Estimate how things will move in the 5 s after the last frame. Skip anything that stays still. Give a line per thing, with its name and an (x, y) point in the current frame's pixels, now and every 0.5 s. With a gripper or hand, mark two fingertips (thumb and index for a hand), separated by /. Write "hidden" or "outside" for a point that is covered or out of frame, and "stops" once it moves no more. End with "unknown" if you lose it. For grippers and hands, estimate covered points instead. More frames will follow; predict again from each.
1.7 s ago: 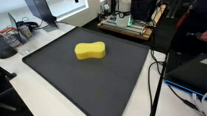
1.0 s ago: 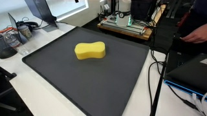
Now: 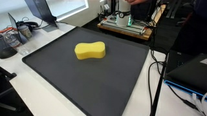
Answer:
thin wooden stick: hidden hidden hidden hidden hidden hidden hidden (118, 7) (116, 6) (122, 15) (119, 28)
human hand on the left: (125, 0)/(128, 2) outside outside outside outside (187, 5)/(185, 10) (185, 4)/(183, 9) (183, 3)/(181, 8) (189, 4)/(186, 9) (192, 6)/(190, 11) (184, 16)/(181, 20)
gripper: outside outside outside outside outside outside outside outside outside (123, 4)/(126, 5) (134, 23)/(137, 24)

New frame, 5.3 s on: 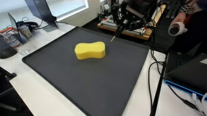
thin wooden stick: (114, 38) (99, 45) (94, 46) (81, 49) (71, 49) (62, 44) (54, 40) (54, 37) (59, 34) (67, 32) (74, 27)
human hand on the left: (175, 26)/(171, 28) (185, 9)/(183, 14) (182, 8)/(180, 13) (182, 8)/(180, 13) (182, 8)/(180, 13) (183, 7)/(181, 12) (185, 6)/(182, 11) (185, 4)/(182, 9) (186, 3)/(183, 8) stops
gripper: (116, 31)/(119, 33) (97, 38)/(100, 39) (94, 39)/(96, 40) (77, 45)/(78, 46) (63, 44)/(64, 45) (57, 39)/(57, 40) (49, 35)/(48, 36) (49, 32)/(48, 32) (55, 30)/(55, 30) (65, 28)/(64, 28) (72, 22)/(71, 22)

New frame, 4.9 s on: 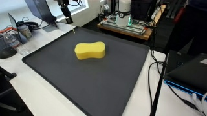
thin wooden stick: (72, 28) (82, 22) (82, 23) (89, 18) (96, 13) (103, 9) (114, 8) (116, 8) (107, 14) (96, 26) (87, 33)
human hand on the left: (186, 3)/(184, 7) (188, 3)/(186, 7) (191, 3)/(189, 8) (191, 4)/(189, 8) (192, 4)/(190, 9) (192, 4)/(189, 9) (190, 5)/(188, 10) (189, 6)/(186, 10) (184, 7)/(181, 13) (179, 7)/(174, 13) (182, 3)/(177, 5)
gripper: (71, 23)/(70, 23) (80, 17)/(80, 17) (81, 18)/(81, 17) (84, 14)/(84, 13) (90, 0)/outside outside outside (120, 2)/(121, 2) (107, 9)/(108, 10) (94, 18)/(96, 19) (84, 25)/(85, 26)

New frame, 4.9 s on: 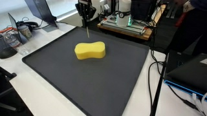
thin wooden stick: (88, 32) (85, 35) (83, 40) (79, 45) (79, 48) (79, 47) (77, 42) (75, 37) (73, 37) (70, 43) (68, 47)
human hand on the left: (181, 2)/(177, 4) (183, 5)/(180, 8) (184, 7)/(182, 12) (184, 7)/(182, 12) (185, 7)/(183, 12) (185, 7)/(183, 12) (185, 7)/(183, 12) (185, 7)/(183, 12) (180, 6)/(178, 12) (168, 5)/(165, 10) (158, 4)/(155, 10)
human hand on the right: outside outside outside (195, 1)/(197, 4) (195, 2)/(198, 5) outside outside outside (191, 2)/(193, 5) outside outside
gripper: (86, 25)/(87, 25) (84, 26)/(85, 27) (80, 34)/(81, 35) (77, 41)/(77, 41) (78, 43)/(79, 44) (78, 43)/(78, 44) (76, 39)/(77, 40) (71, 29)/(72, 29) (71, 32)/(72, 33) (68, 41)/(68, 41) (63, 43)/(63, 43)

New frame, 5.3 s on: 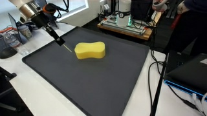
thin wooden stick: (67, 47) (67, 49) (67, 50) (63, 44) (70, 44) (76, 44) (82, 44) (90, 40) (96, 34) (99, 30) (96, 29)
human hand on the left: (157, 3)/(154, 9) (166, 5)/(163, 11) (182, 8)/(180, 13) (184, 7)/(181, 13) (186, 7)/(183, 13) (188, 7)/(186, 13) (193, 7)/(191, 12) (198, 6)/(196, 10) (199, 5)/(197, 10) (197, 5)/(195, 10) (194, 5)/(191, 9)
gripper: (62, 43)/(62, 43) (65, 47)/(65, 47) (62, 46)/(63, 46) (57, 39)/(58, 39) (65, 37)/(67, 38) (74, 39)/(76, 40) (82, 40)/(83, 42) (89, 35)/(90, 37) (98, 26)/(99, 27) (100, 23)/(101, 24) (95, 23)/(96, 24)

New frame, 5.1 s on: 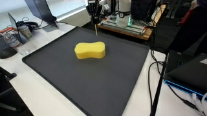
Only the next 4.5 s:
thin wooden stick: (96, 29) (91, 28) (82, 32) (73, 33) (66, 35) (64, 35) (66, 32) (75, 30) (81, 31) (87, 33)
human hand on the left: (193, 5)/(191, 9) (189, 5)/(187, 10) (185, 6)/(182, 11) (182, 7)/(179, 12) (181, 8)/(178, 13) (182, 7)/(179, 12) (185, 6)/(182, 11) (187, 6)/(185, 11) stops
gripper: (94, 23)/(95, 23) (88, 22)/(89, 22) (79, 27)/(79, 27) (69, 28)/(69, 28) (62, 30)/(62, 30) (58, 30)/(59, 30) (62, 26)/(63, 26) (73, 20)/(74, 21) (85, 20)/(87, 21) (87, 24)/(89, 24)

